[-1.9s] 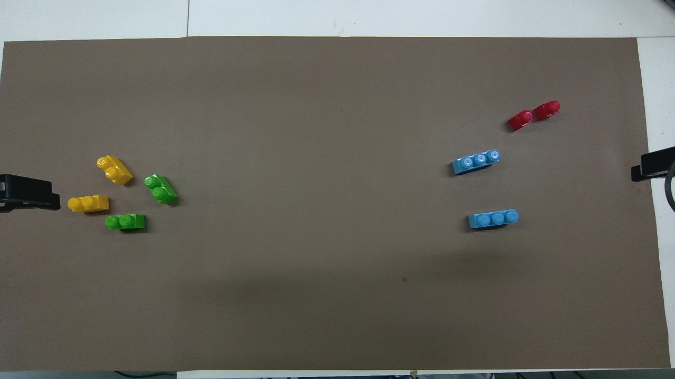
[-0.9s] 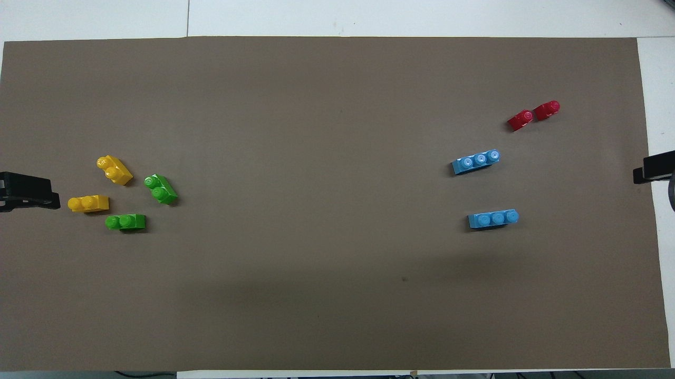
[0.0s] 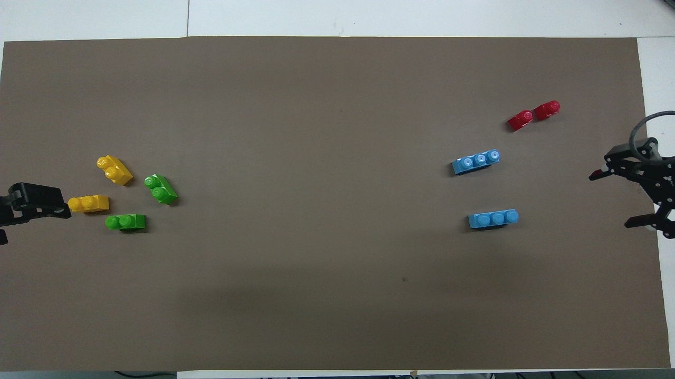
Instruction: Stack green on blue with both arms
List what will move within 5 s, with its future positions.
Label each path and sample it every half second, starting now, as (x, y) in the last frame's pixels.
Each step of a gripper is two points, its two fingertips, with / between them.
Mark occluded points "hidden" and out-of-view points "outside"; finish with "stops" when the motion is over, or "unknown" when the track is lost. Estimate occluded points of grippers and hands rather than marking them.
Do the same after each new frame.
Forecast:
long blue brick: (476, 162) (476, 162) (476, 162) (476, 162) (476, 162) (475, 162) (475, 159) (474, 158) (474, 154) (472, 153) (464, 150)
robot's left gripper: (63, 211)/(3, 236) (95, 215)/(46, 244) (115, 200)/(79, 235) (139, 180)/(112, 213) (165, 177)/(138, 206) (168, 176)/(141, 203) (167, 177)/(139, 202) (166, 168)/(141, 191) (167, 167)/(142, 189) (162, 175)/(151, 184) (160, 173)/(149, 182)
robot's right gripper: (628, 221)/(594, 178) (581, 208)/(558, 166) (556, 188)/(539, 148) (543, 172)/(528, 133) (518, 165)/(504, 129) (503, 162)/(491, 126) (489, 157)/(478, 121) (487, 156)/(476, 121) (486, 157)/(476, 122) (482, 157)/(473, 133) (476, 156)/(469, 143)

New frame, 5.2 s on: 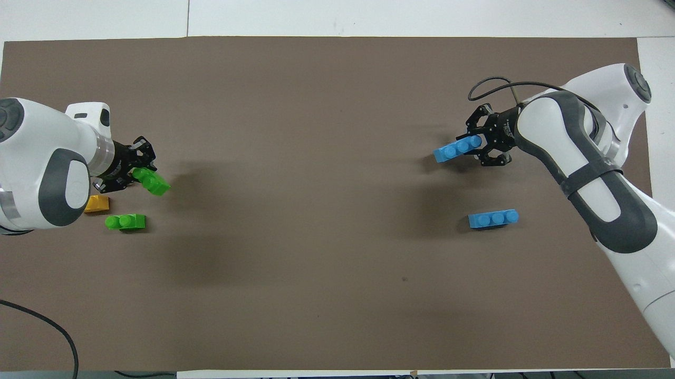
green brick: (151, 181) (148, 172) (175, 178) (217, 190) (265, 197) (306, 196) (335, 196) (352, 194) (355, 189) (354, 185) (354, 178)
long blue brick: (458, 148) (396, 151) (368, 162) (360, 170) (362, 171) (363, 172) (363, 172) (363, 172) (364, 174) stops
robot's left gripper: (151, 167)/(141, 177) (149, 158)/(143, 174) (160, 167)/(159, 186) (203, 181)/(203, 199) (259, 189)/(260, 207) (297, 186)/(299, 202) (324, 185)/(326, 201) (341, 183)/(342, 198) (343, 179)/(344, 193) (342, 178)/(343, 192) (341, 168)/(342, 182)
robot's right gripper: (463, 152)/(458, 139) (401, 158)/(395, 143) (373, 167)/(369, 152) (371, 173)/(367, 159) (373, 175)/(370, 161) (373, 175)/(370, 161) (373, 175)/(370, 161) (373, 175)/(370, 161) (374, 178)/(371, 164) stops

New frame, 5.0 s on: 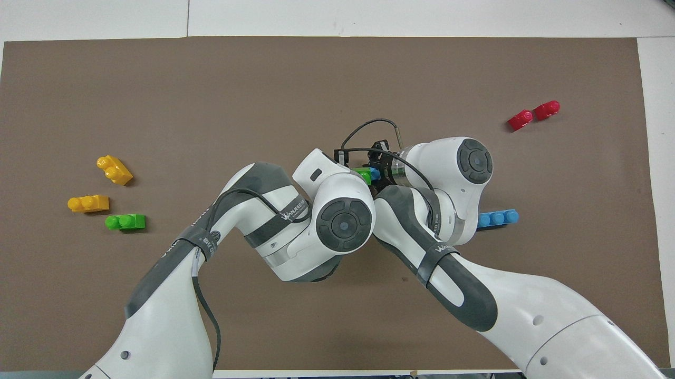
robot's left gripper: (341, 167)/(342, 182) (338, 170)/(339, 184) (338, 171)/(339, 185) (338, 171)/(339, 185) (338, 171)/(339, 185) (339, 172)/(341, 186) (340, 173)/(342, 187) (333, 170)/(335, 189) (330, 162)/(332, 199) (311, 147)/(309, 186) (262, 124)/(260, 164)

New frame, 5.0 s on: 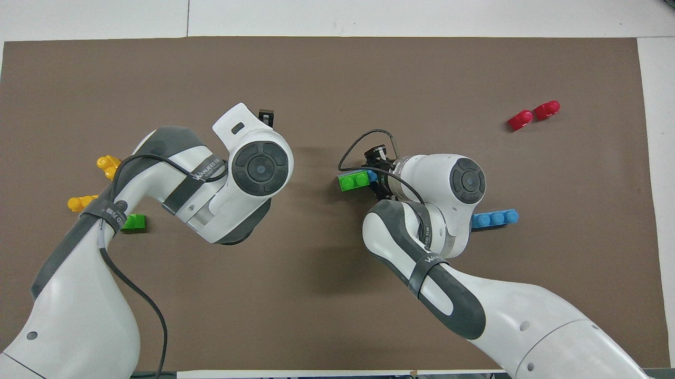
robot's left gripper: (264, 125)/(263, 165) (215, 112)/(202, 150) (154, 119)/(124, 151) (101, 129)/(55, 148) (73, 149)/(18, 162) (55, 160)/outside (76, 168)/(19, 182) (69, 168)/(10, 183) (73, 164)/(14, 178) stops
robot's right gripper: (369, 184)/(364, 166) (372, 191)/(364, 163) (376, 195)/(366, 161) (406, 184)/(394, 149) (445, 189)/(424, 155) (511, 190)/(478, 162) (581, 191)/(537, 170) (649, 202)/(589, 191) (657, 197)/(596, 188) (660, 194)/(598, 186) (668, 196)/(604, 187)

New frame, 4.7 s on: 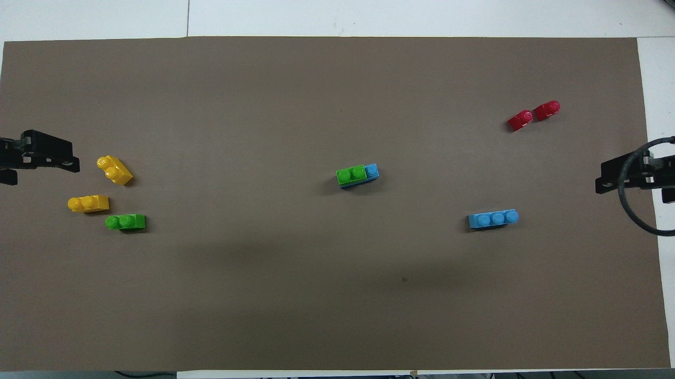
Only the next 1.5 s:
robot's right gripper: (664, 196)/(601, 187) outside/(615, 188) outside/(627, 187) outside/(633, 188)

